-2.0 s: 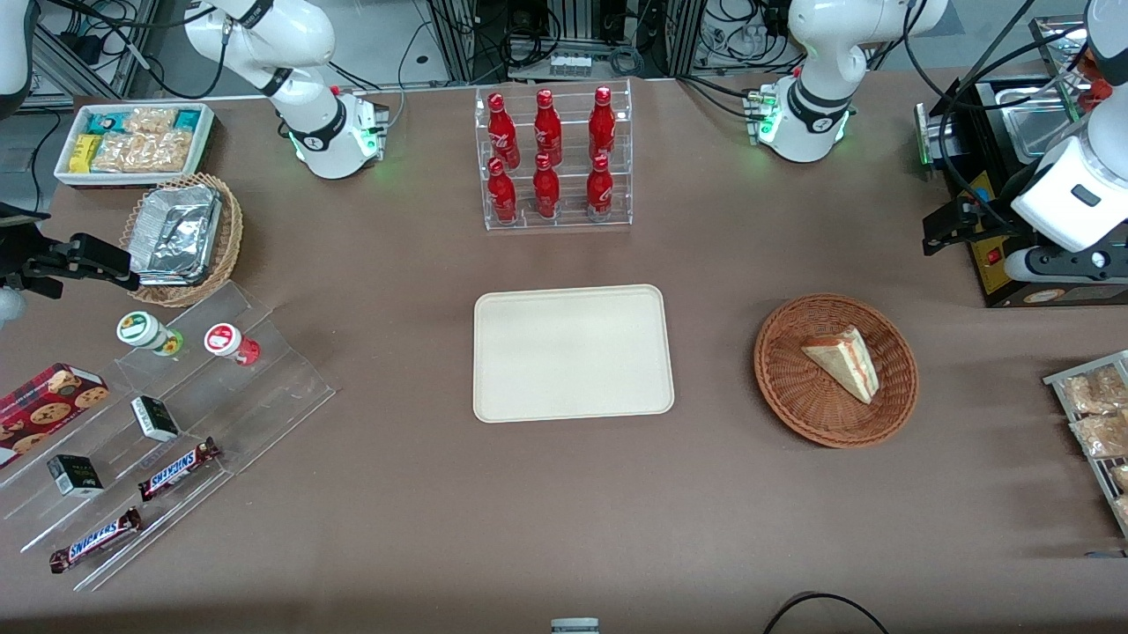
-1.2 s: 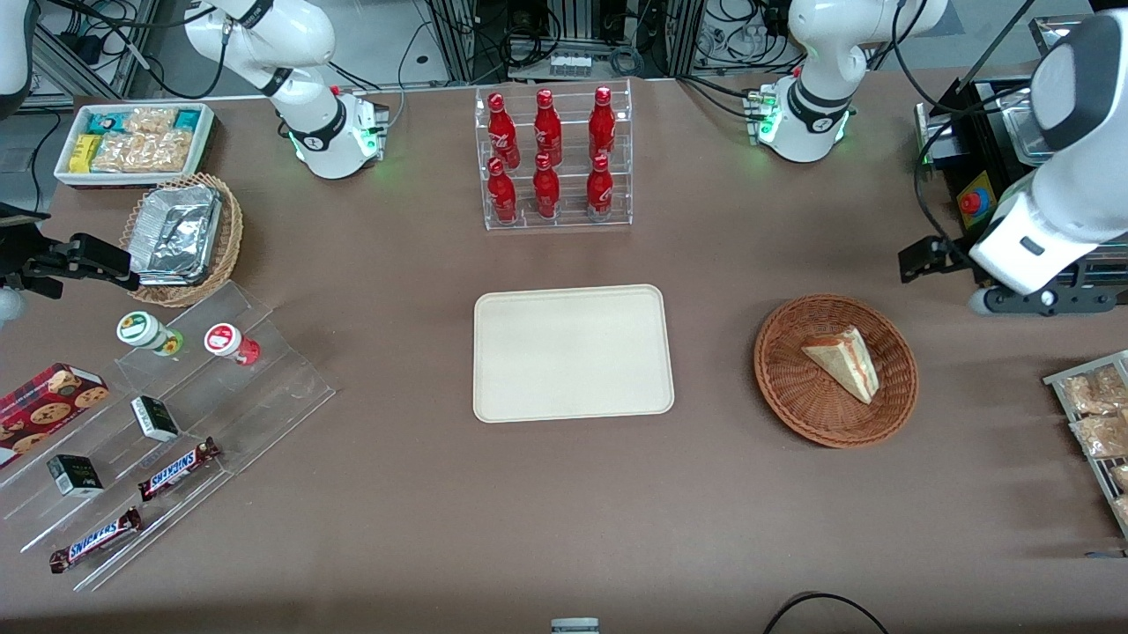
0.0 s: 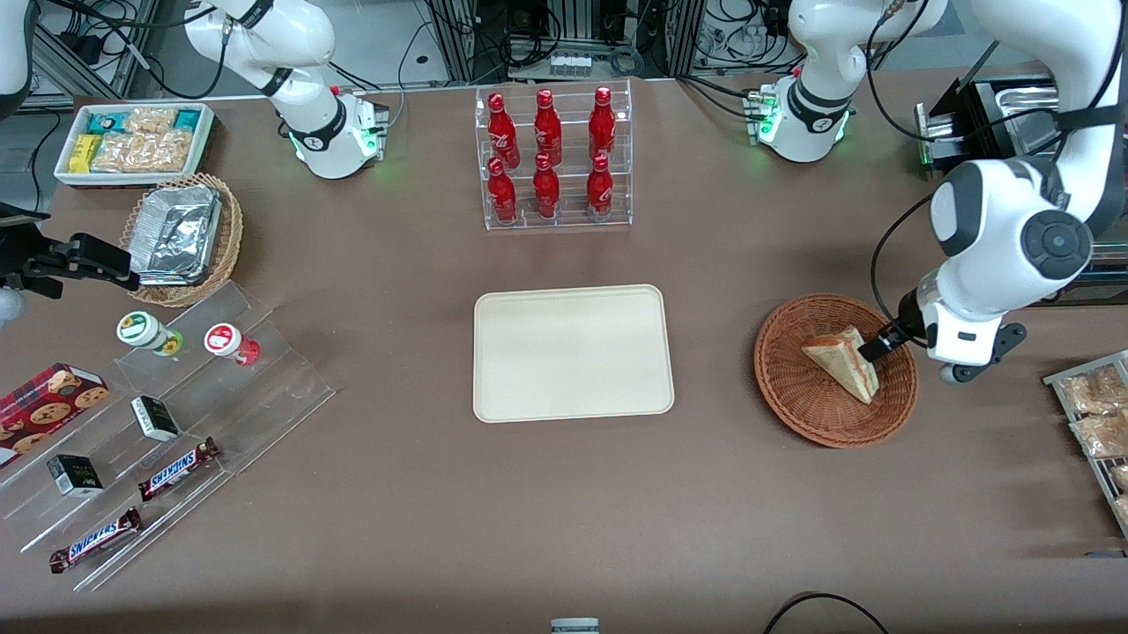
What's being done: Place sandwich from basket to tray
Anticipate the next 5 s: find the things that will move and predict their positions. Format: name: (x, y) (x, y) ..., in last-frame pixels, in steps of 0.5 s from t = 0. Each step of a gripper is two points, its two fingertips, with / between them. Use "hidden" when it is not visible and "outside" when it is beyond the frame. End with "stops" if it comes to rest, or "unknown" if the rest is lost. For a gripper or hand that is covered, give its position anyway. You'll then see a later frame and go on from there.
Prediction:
triangular sandwich: (844, 361) (844, 361) (844, 361) (844, 361) (846, 364) (847, 355) (813, 342) (735, 344) (645, 347) (595, 351) (581, 356)
gripper: (865, 353)/(904, 323) (849, 364)/(882, 331) (834, 367)/(866, 335) (826, 366)/(857, 335) (832, 358)/(845, 346) (844, 342)/(852, 335) (811, 320)/(819, 316) (723, 315)/(732, 313) (628, 320)/(637, 319) (584, 317)/(592, 317) (572, 334)/(580, 333)

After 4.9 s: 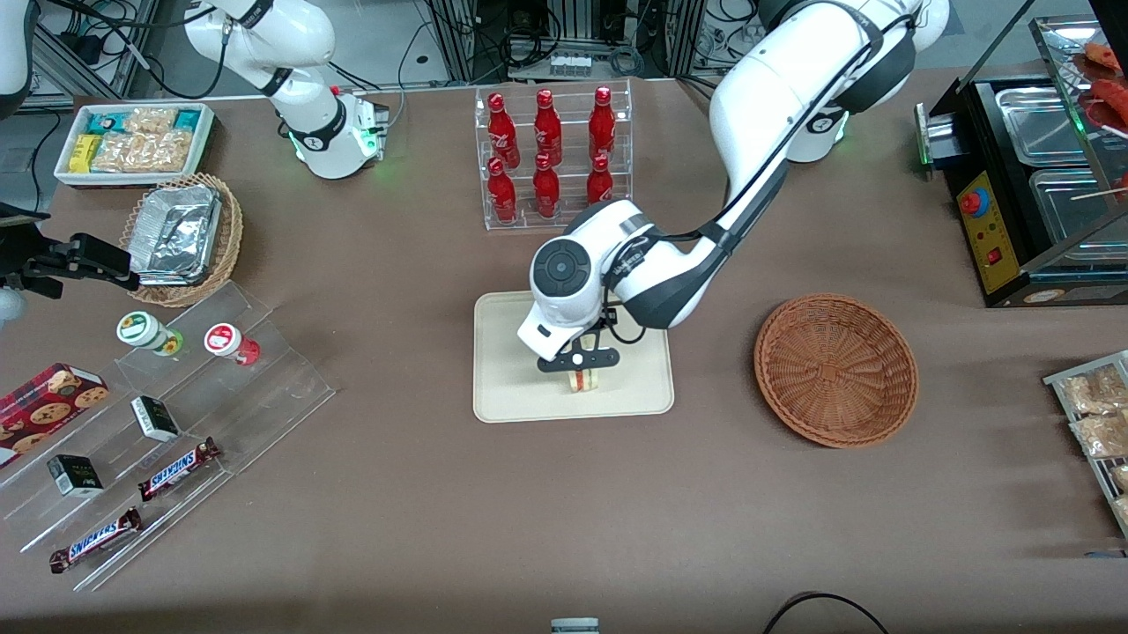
gripper: (576, 333)/(584, 332) (568, 339)/(575, 338) (565, 334)/(572, 333) (563, 333)/(571, 333) (552, 334)/(579, 332) (540, 335)/(586, 331) (548, 328)/(599, 324) (606, 326)/(666, 325) (703, 360)/(766, 349) (782, 355)/(846, 343) (847, 327)/(916, 322)

